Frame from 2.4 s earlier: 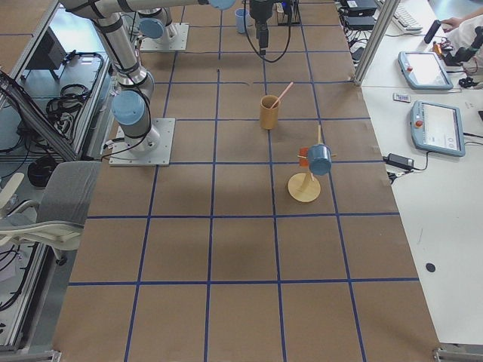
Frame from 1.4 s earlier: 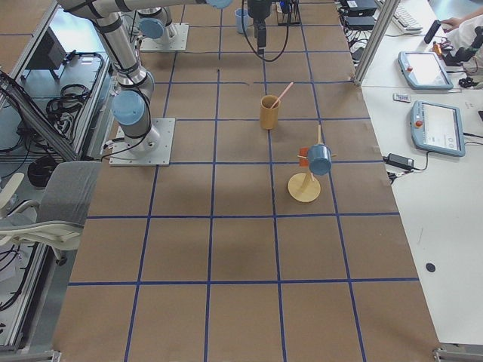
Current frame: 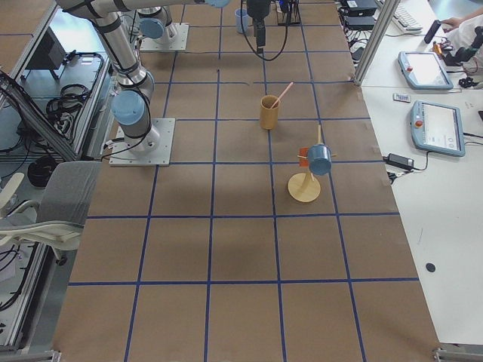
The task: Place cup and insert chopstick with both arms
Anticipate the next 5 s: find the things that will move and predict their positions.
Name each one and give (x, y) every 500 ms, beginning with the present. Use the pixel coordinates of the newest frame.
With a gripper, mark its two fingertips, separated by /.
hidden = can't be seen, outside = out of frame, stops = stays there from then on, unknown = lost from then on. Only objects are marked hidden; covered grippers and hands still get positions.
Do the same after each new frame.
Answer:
right gripper: (260, 54)/(260, 51) (260, 54)/(260, 51) (263, 54)/(263, 51) (266, 54)/(266, 51) (271, 57)/(270, 54) (287, 76)/(285, 73) (289, 89)/(287, 84) (288, 92)/(286, 88) stops
left gripper: outside outside outside outside (246, 13)/(250, 13) (242, 17)/(248, 17) (247, 24)/(253, 24) (254, 32)/(260, 32) (261, 40)/(267, 40) (267, 45)/(273, 45) (271, 47)/(277, 47)

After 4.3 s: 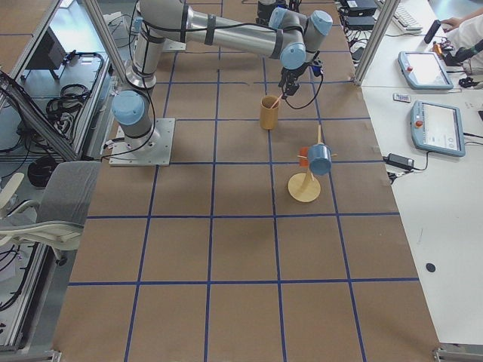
pink chopstick: (279, 99) (279, 99) (278, 98) (278, 98) (278, 92) (279, 85) (282, 69) (285, 53) (284, 49) (282, 55) (286, 58)
right gripper: (285, 97)/(284, 94) (285, 95)/(284, 92) (285, 93)/(284, 91) (285, 91)/(285, 89) (287, 80)/(286, 78) (289, 69)/(288, 67) (289, 52)/(289, 51) (290, 36)/(289, 35) (288, 33)/(287, 31) (286, 40)/(285, 38) (290, 43)/(289, 40)
left gripper: (265, 44)/(271, 44) (269, 46)/(275, 46) (273, 48)/(280, 48) (278, 50)/(284, 50) outside outside outside outside outside outside outside

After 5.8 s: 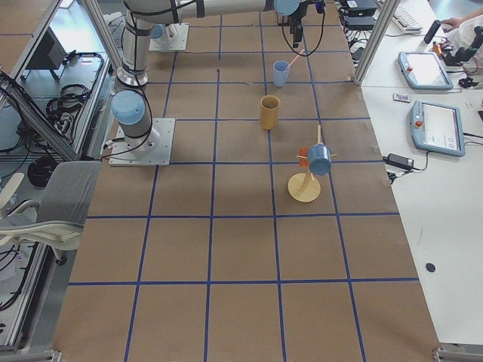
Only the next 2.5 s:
right gripper: (296, 48)/(295, 44) (286, 52)/(286, 48) (277, 56)/(276, 52) (269, 59)/(269, 55) stops

